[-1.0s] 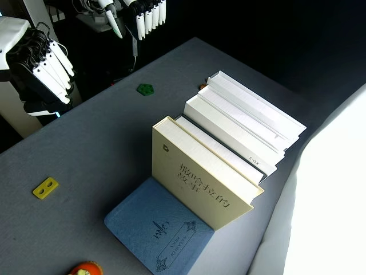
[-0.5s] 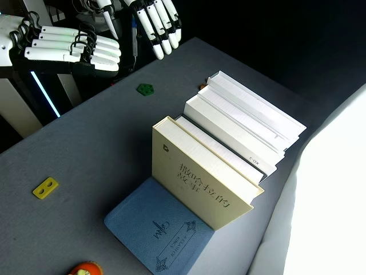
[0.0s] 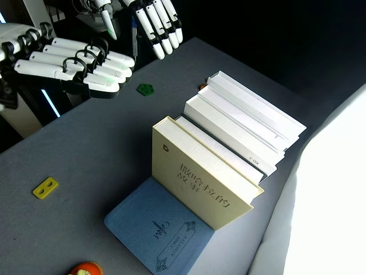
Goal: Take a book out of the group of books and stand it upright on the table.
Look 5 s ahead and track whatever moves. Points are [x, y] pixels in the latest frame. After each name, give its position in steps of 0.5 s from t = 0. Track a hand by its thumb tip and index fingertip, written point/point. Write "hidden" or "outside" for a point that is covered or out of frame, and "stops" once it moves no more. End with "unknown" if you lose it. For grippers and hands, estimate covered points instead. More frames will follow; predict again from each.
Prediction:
black hardcover book: [206, 168] [206, 168] [206, 168] [206, 168] [206, 168] [202, 164] [190, 153] [175, 140] [167, 135] [162, 133] [157, 133]
left robot hand: [80, 64]/[134, 62] [89, 66]/[149, 63] [118, 83]/[173, 85] [136, 90]/[186, 102] [146, 98]/[184, 119] [132, 95]/[173, 115] [109, 84]/[151, 105] [89, 76]/[130, 99] [83, 77]/[122, 99] [84, 83]/[119, 103] [89, 92]/[119, 111]

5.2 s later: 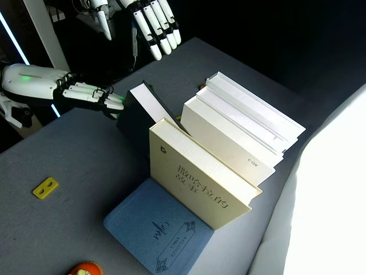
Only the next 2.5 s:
black hardcover book: [156, 133] [156, 140] [157, 147] stops
left robot hand: [91, 96]/[119, 115] [88, 104]/[114, 122] [85, 111]/[110, 129] [74, 105]/[93, 125] [61, 96]/[73, 117] [48, 88]/[54, 109]
right robot hand: [110, 40]/[159, 60] [110, 40]/[159, 60] [110, 40]/[159, 60] [111, 40]/[155, 55] [112, 39]/[149, 49] [114, 39]/[144, 43]

